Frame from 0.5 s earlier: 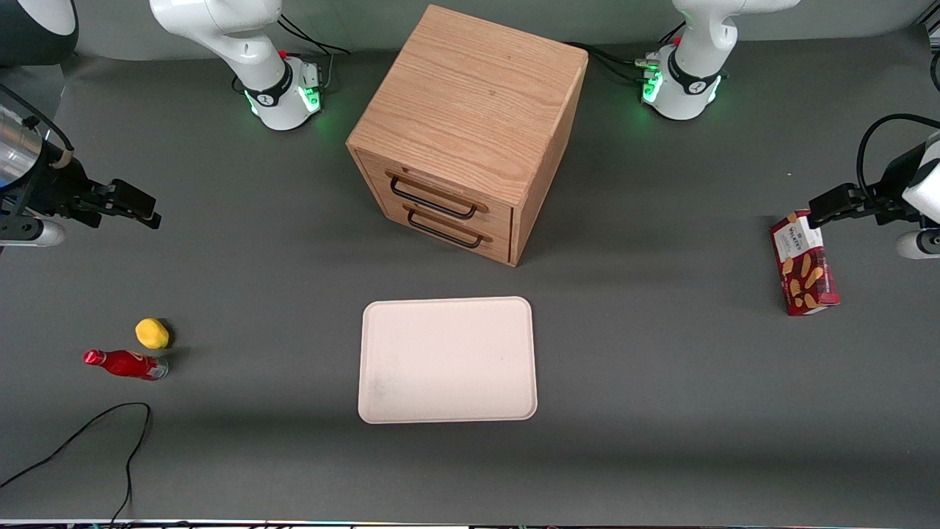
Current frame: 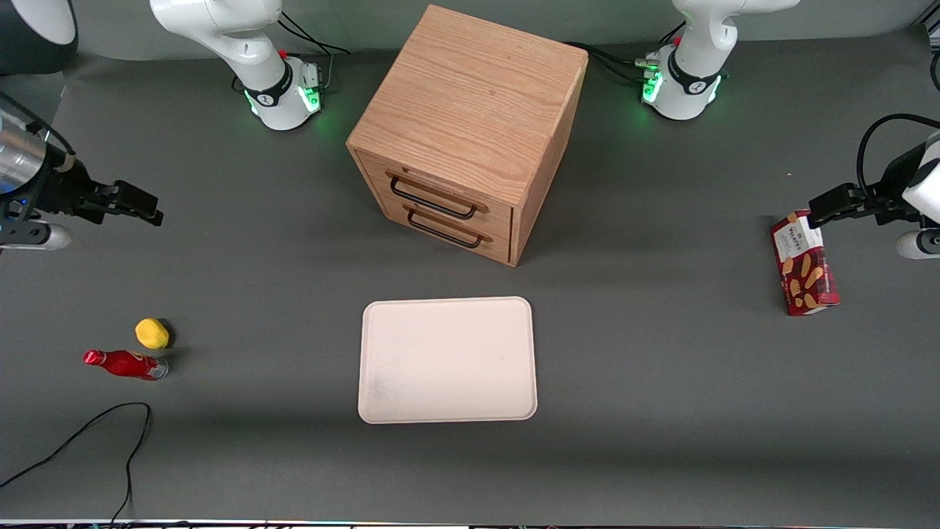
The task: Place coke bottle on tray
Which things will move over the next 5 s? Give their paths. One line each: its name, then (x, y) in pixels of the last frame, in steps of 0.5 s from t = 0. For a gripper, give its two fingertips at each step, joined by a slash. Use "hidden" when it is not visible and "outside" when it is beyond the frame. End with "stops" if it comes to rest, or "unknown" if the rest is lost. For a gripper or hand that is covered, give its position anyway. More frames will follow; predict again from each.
red coke bottle: (129, 364) (129, 364) (129, 364) (129, 364) (129, 364) (128, 366) (123, 369) (110, 354) (169, 337) (291, 342) (359, 373)
gripper: (105, 219)/(159, 221) (46, 273)/(101, 271) (54, 334)/(103, 331) (68, 361)/(115, 359) (72, 363)/(117, 360) (90, 361)/(119, 358) (96, 362)/(111, 361) (70, 349)/(87, 346) (128, 330)/(146, 327) (262, 331)/(281, 328) (346, 366)/(363, 363)

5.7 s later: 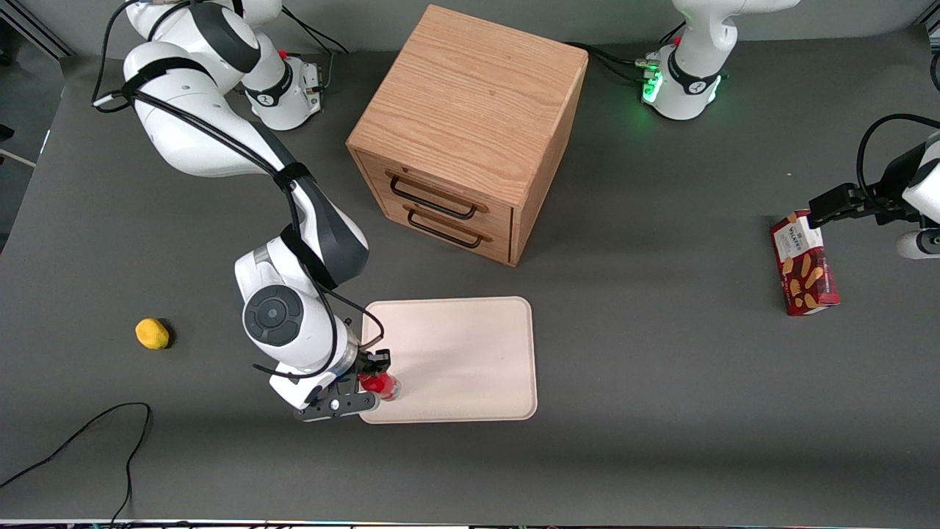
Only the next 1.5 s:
gripper: (359, 376)/(376, 373) (347, 380)/(392, 374) (327, 379)/(375, 375) (249, 298)/(298, 300)

